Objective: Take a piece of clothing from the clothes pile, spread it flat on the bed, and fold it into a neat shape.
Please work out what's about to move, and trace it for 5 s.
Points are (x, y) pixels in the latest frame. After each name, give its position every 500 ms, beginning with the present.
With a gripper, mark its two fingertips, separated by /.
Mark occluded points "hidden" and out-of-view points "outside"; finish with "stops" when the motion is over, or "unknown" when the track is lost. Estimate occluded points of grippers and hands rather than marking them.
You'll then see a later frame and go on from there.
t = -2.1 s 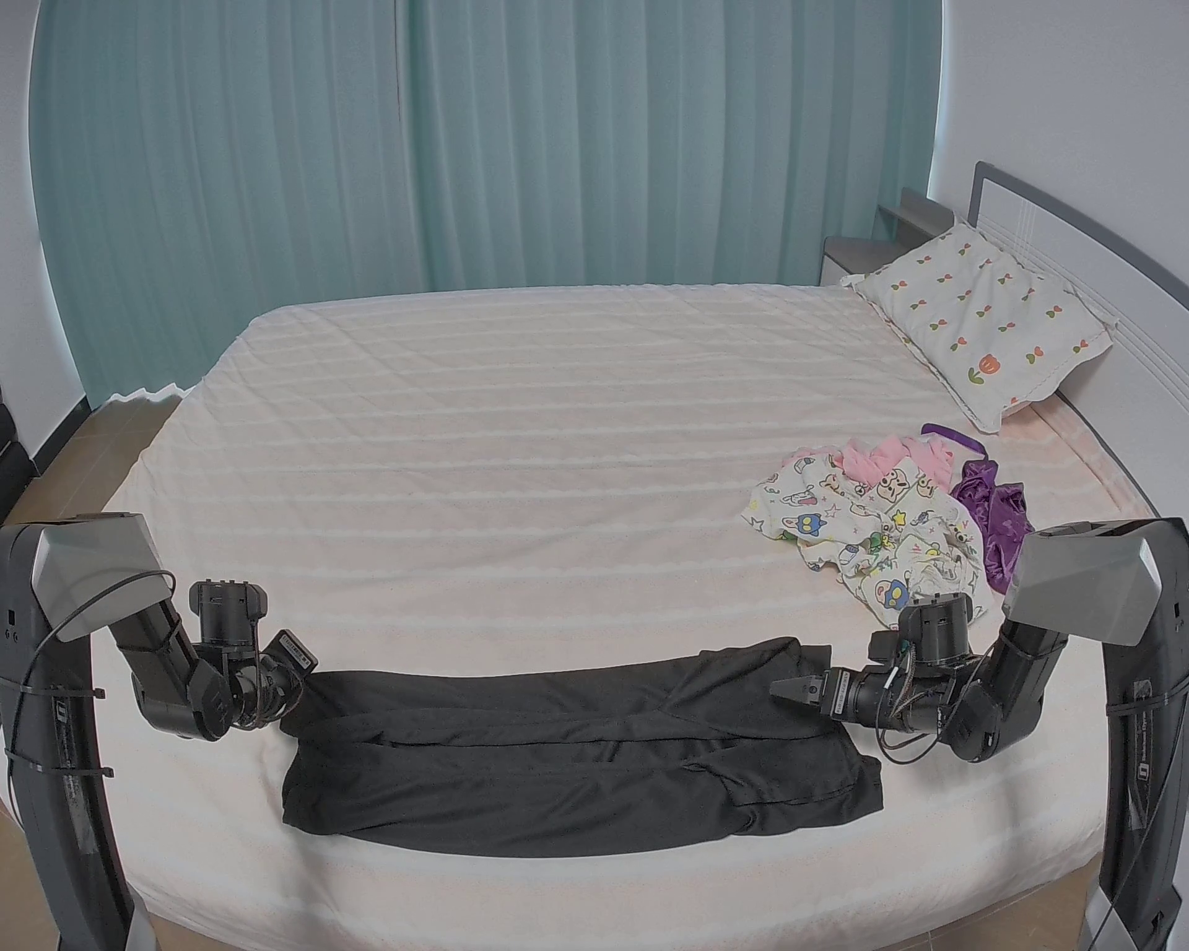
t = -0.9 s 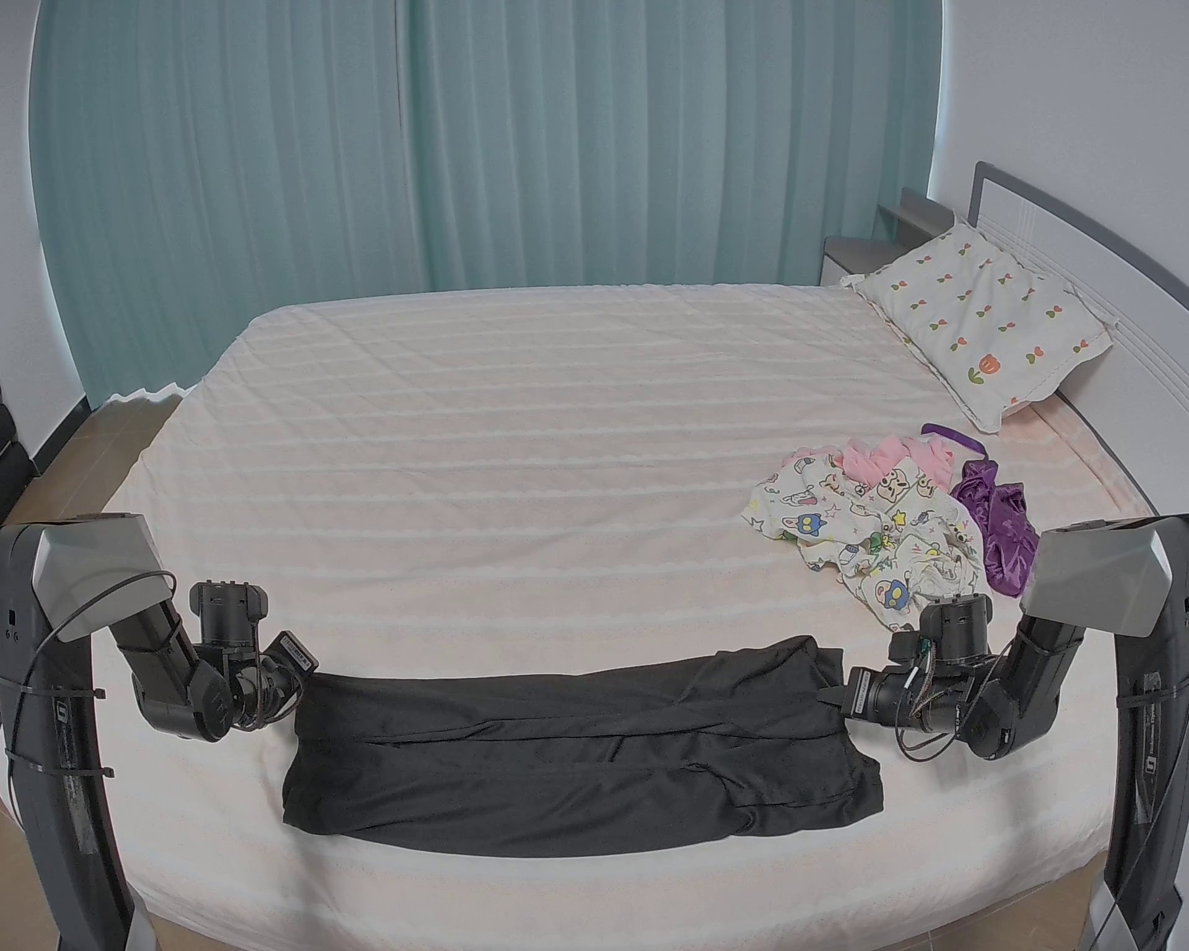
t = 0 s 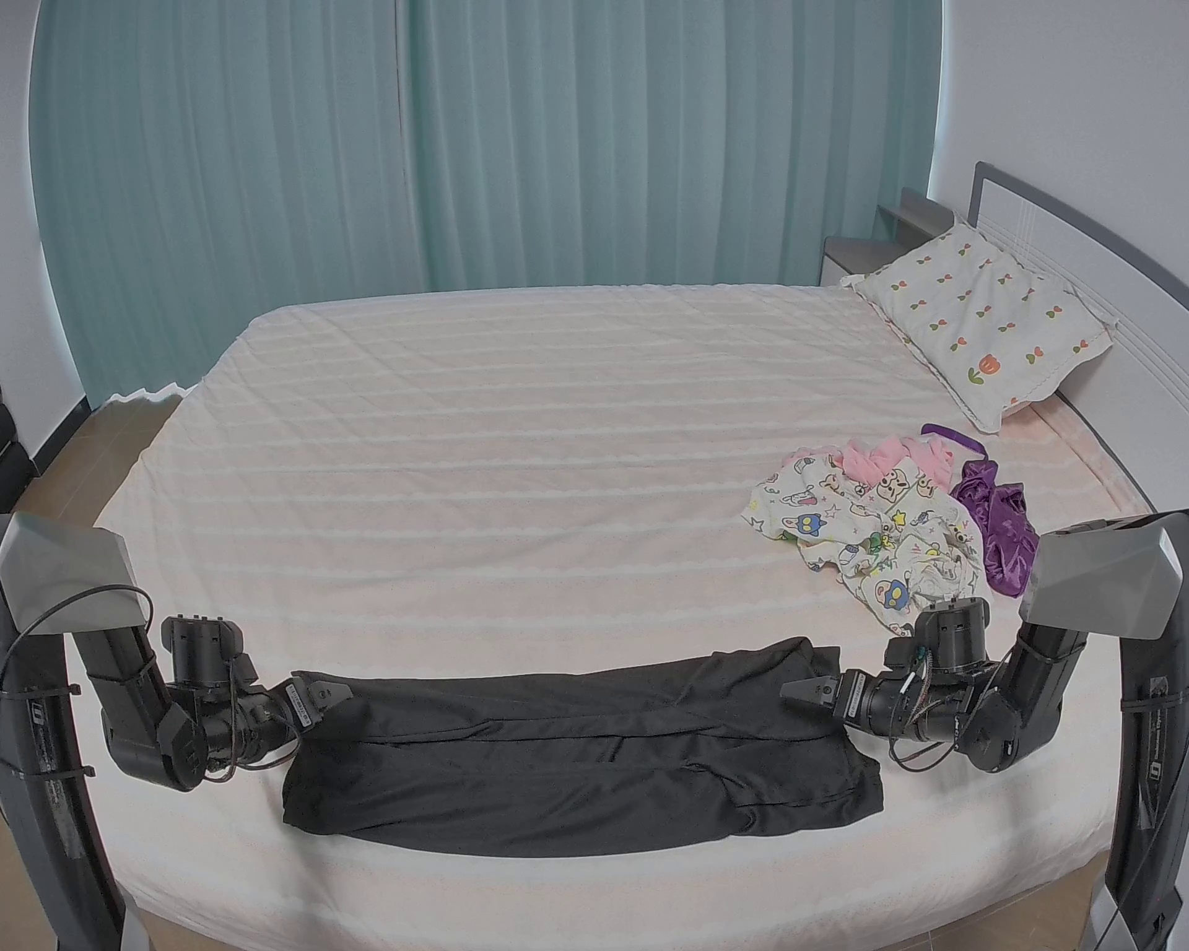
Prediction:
robot's left gripper: (290, 725)/(347, 693) (299, 733)/(348, 712) (314, 726)/(318, 724) (313, 723)/(317, 721) (299, 717)/(304, 715) (295, 720)/(299, 718) (294, 723)/(298, 722) (280, 740)/(316, 726) (268, 737)/(327, 709) (265, 731)/(323, 701) (263, 731)/(321, 701)
robot's right gripper: (786, 687)/(837, 709) (784, 695)/(835, 716) (784, 697)/(835, 718) (807, 709)/(811, 710) (820, 713)/(823, 714) (825, 721)/(829, 722) (831, 739)/(835, 740) (813, 729)/(853, 739) (805, 657)/(849, 687) (808, 657)/(840, 678) (834, 652)/(836, 654)

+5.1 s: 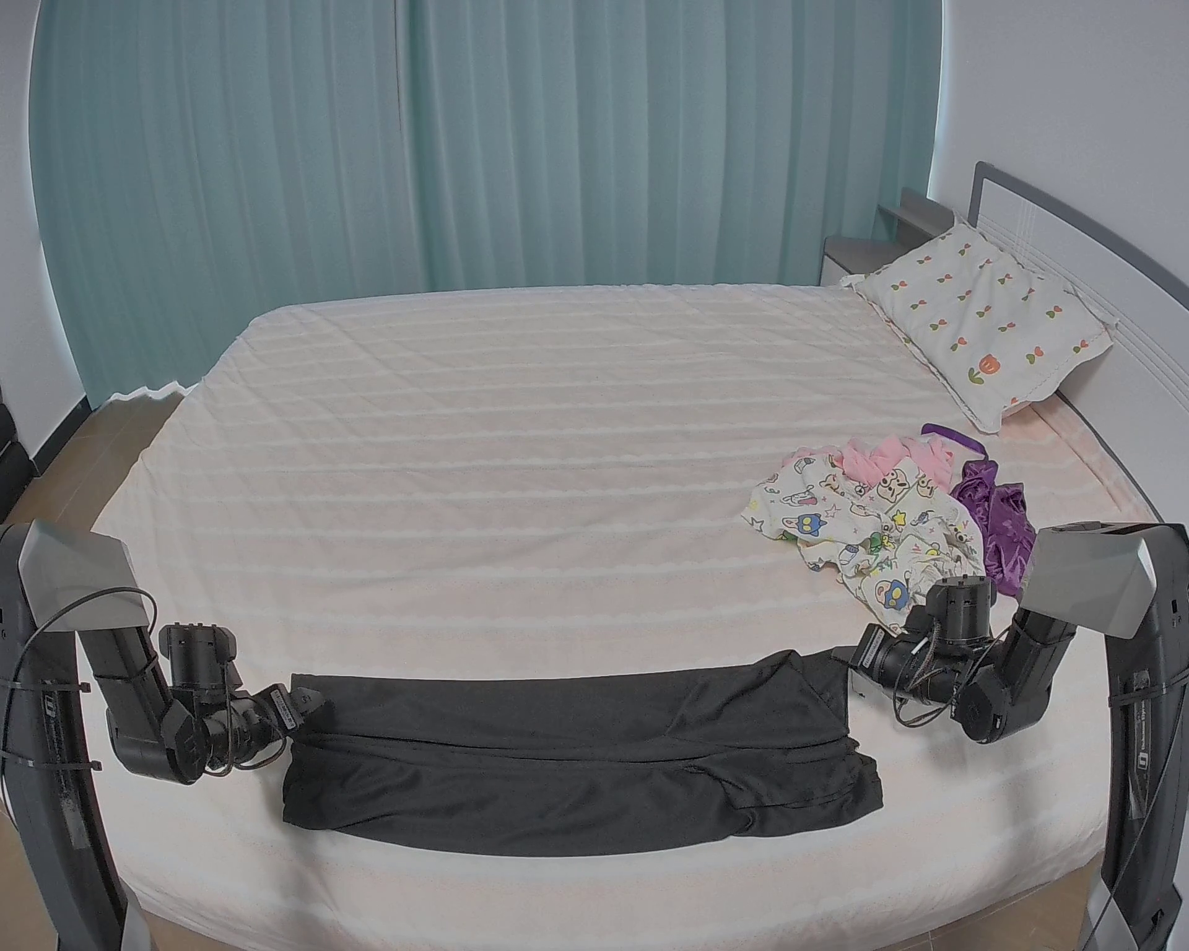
black pants: (583, 760) (583, 760) (583, 760) (583, 760) (583, 760) (582, 762) (569, 762) (557, 763) (544, 763) (508, 765) (464, 765)
robot's left gripper: (261, 729)/(319, 699) (257, 725)/(312, 693) (281, 716)/(337, 687) (293, 736)/(357, 720) (312, 738)/(369, 729) (319, 731)/(325, 730) (284, 708)/(289, 707) (266, 696)/(271, 694) (309, 708)/(315, 706) (359, 708)/(365, 706) (423, 710)/(430, 709)
robot's right gripper: (837, 650)/(839, 652) (825, 638)/(857, 666) (825, 639)/(867, 676) stops

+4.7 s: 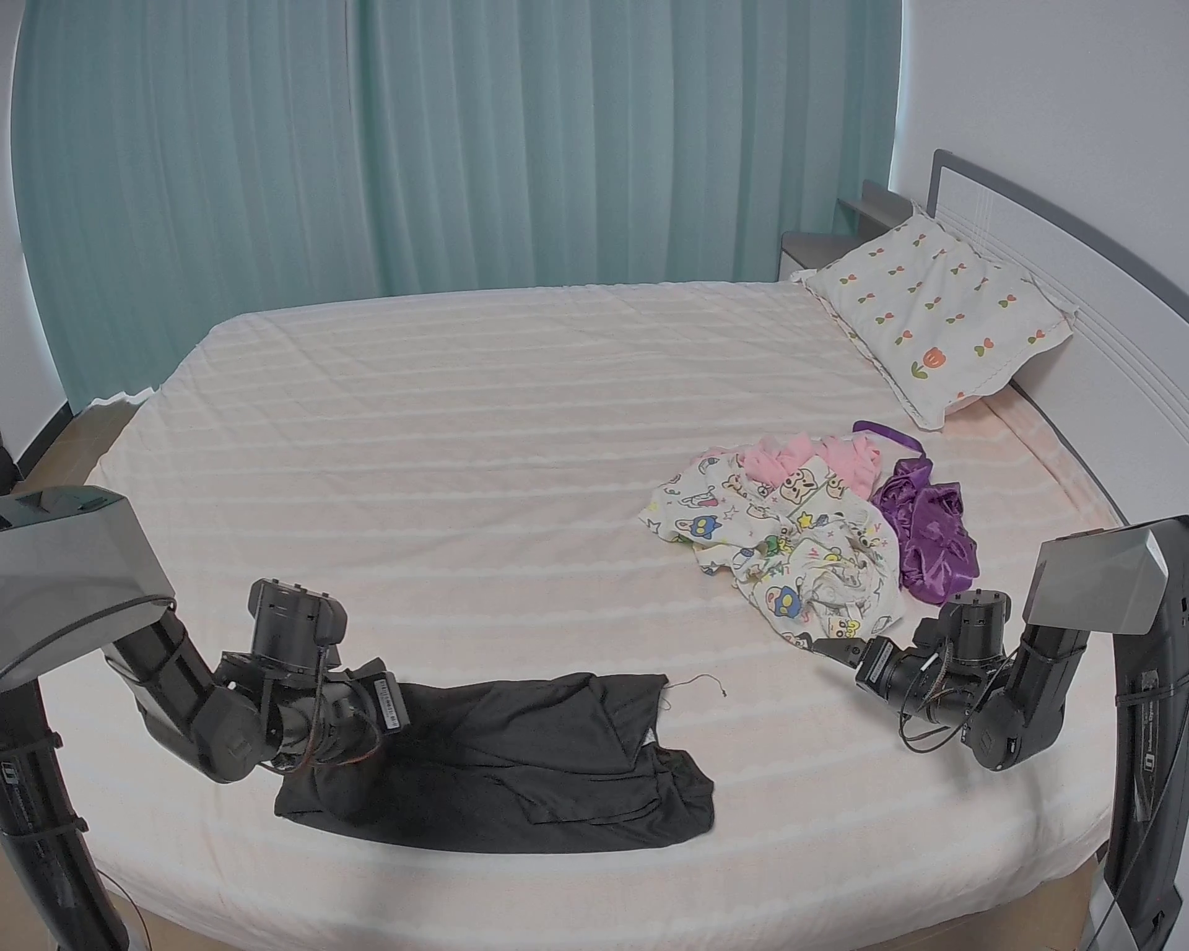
black pants: (494, 765) (444, 765) (437, 768) (431, 770) (433, 764) (450, 743) (505, 744) (560, 744) (611, 746) (645, 752) (680, 758)
robot's left gripper: (388, 707)/(394, 706) (444, 713)/(451, 711) (507, 709)/(515, 706) (497, 729)/(579, 694) (467, 762)/(544, 718) (438, 766)/(510, 715) (402, 755)/(464, 697) (376, 735)/(428, 671) (357, 721)/(401, 653) stops
robot's right gripper: (818, 643)/(860, 679) (813, 646)/(855, 682) (803, 652)/(847, 686) (798, 658)/(842, 691) (795, 660)/(839, 693) (792, 665)/(837, 698) (793, 657)/(838, 690) (754, 657)/(806, 684) (686, 658)/(744, 679) (656, 660)/(716, 681) (720, 629)/(775, 657)

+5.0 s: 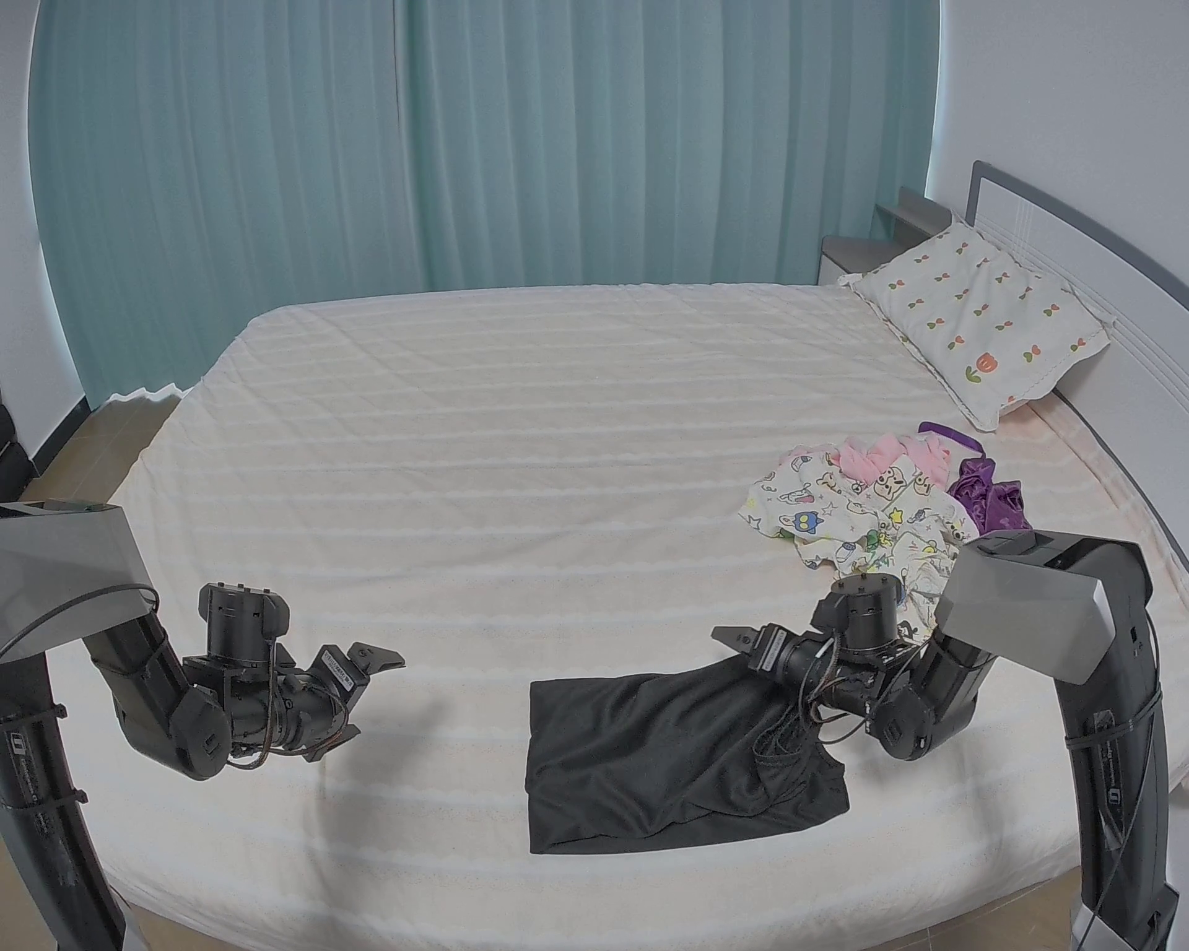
black pants: (680, 758) (681, 757) (681, 746) (678, 721) (676, 711) (676, 711) (681, 715) stops
robot's right gripper: (720, 629)/(775, 657) (775, 607)/(827, 641) (761, 659)/(822, 676) (742, 685)/(810, 681) (727, 710)/(793, 677) (782, 718)/(786, 716) (826, 750)/(833, 746) (798, 713)/(865, 696) (772, 632)/(829, 653) (755, 609)/(808, 637) (771, 624)/(775, 626)

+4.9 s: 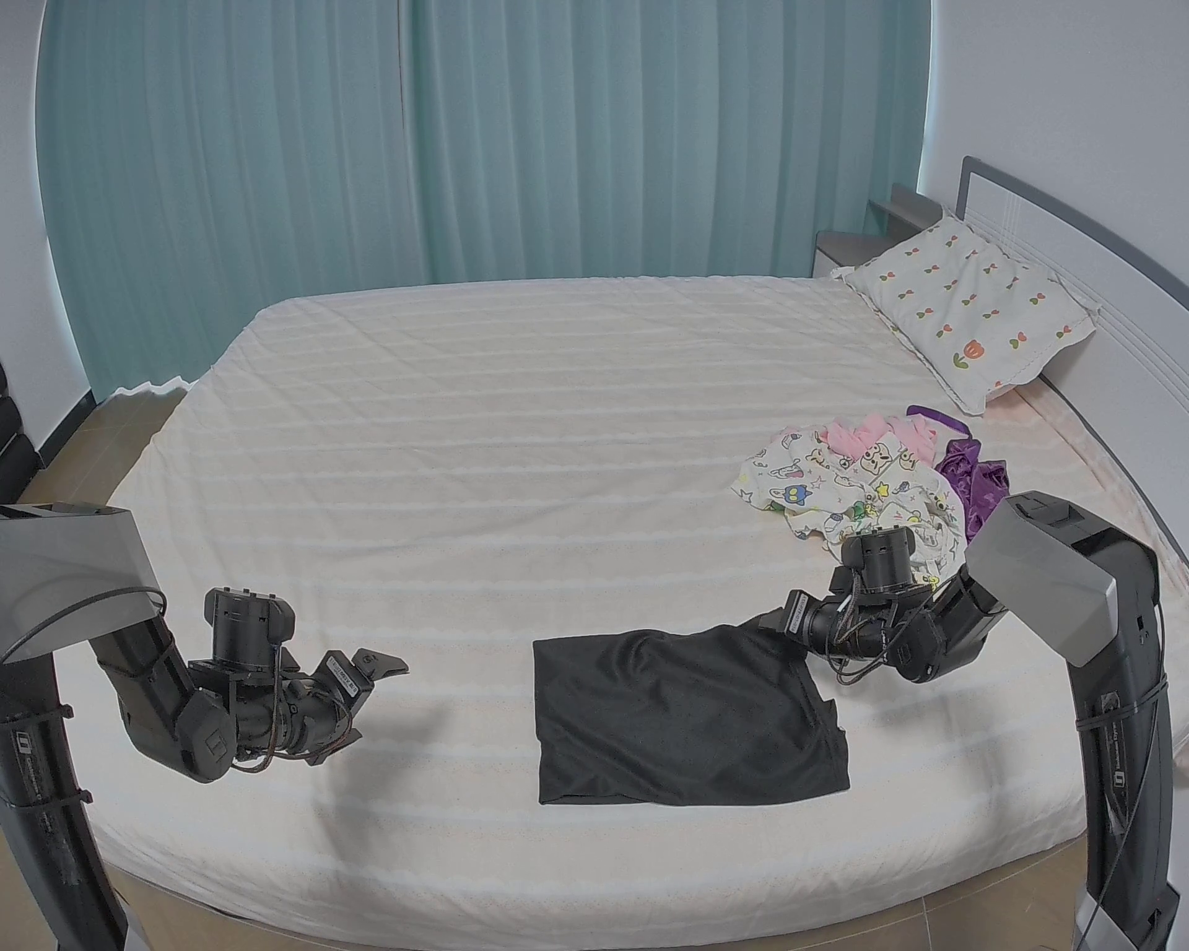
robot's right gripper: (764, 620)/(780, 629) (796, 609)/(799, 611) (804, 609)/(807, 611) (786, 569)/(832, 611) (685, 585)/(742, 622) (596, 621)/(660, 651) (622, 587)/(683, 621) (712, 646)/(777, 670) (805, 711)/(864, 722) (795, 739)/(852, 743) (837, 761)/(840, 761)

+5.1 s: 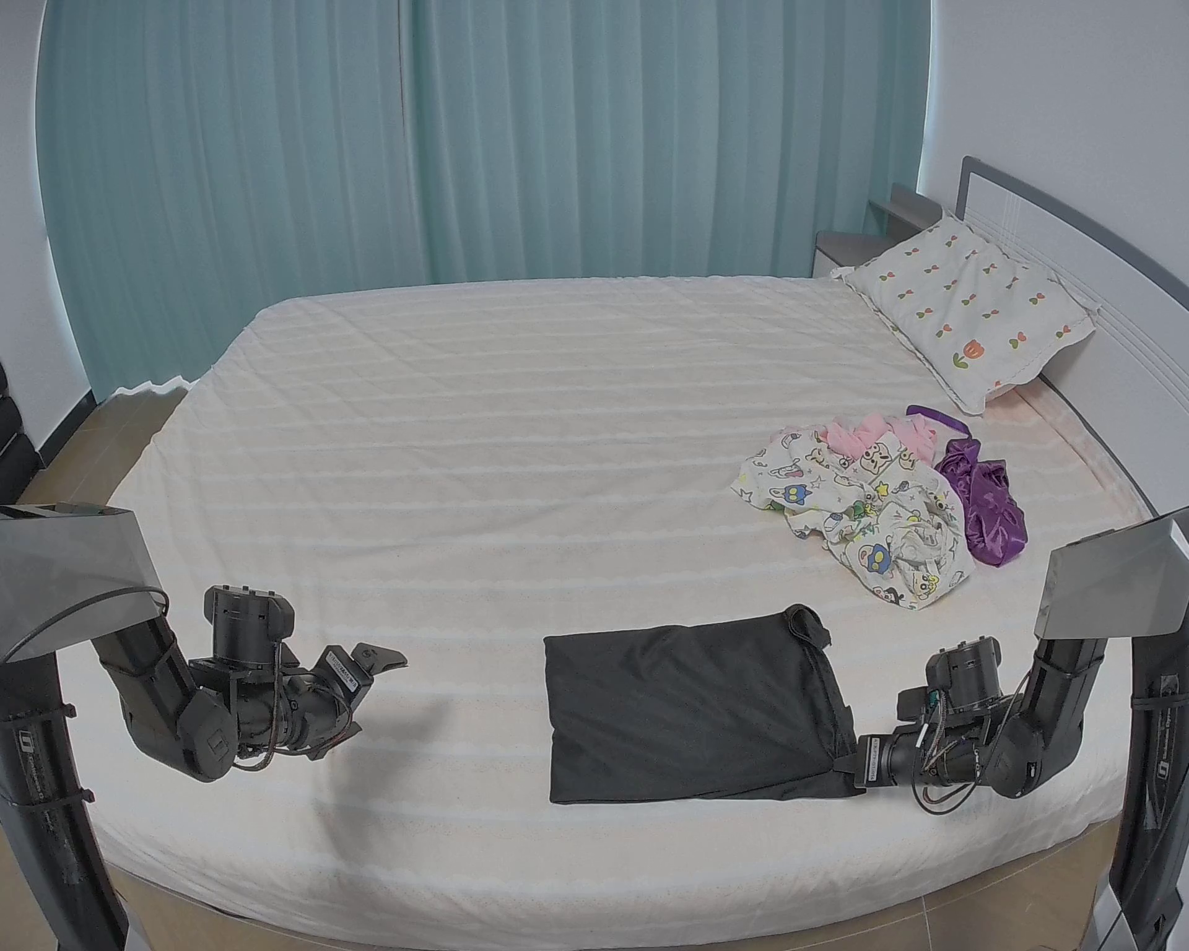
black pants: (699, 711) (699, 711) (699, 711) (699, 711) (702, 708) (702, 708) (701, 708) (681, 709) (624, 715) (615, 721) (613, 723)
robot's left gripper: (358, 724)/(403, 661) (358, 725)/(403, 661) (358, 725)/(403, 662) (359, 726)/(404, 663) (359, 726)/(404, 663) (359, 726)/(404, 663) (358, 725)/(402, 662) (356, 723)/(403, 661) (371, 728)/(420, 668) (413, 728)/(489, 704) (457, 715)/(533, 697)
robot's right gripper: (838, 761)/(842, 761) (814, 711)/(872, 718) (786, 602)/(840, 626) (791, 618)/(808, 625) (817, 607)/(820, 609) (812, 603)/(827, 615) (820, 597)/(865, 642) (831, 600)/(867, 655) (829, 610)/(866, 664) (822, 613)/(859, 666) (818, 616)/(855, 668)

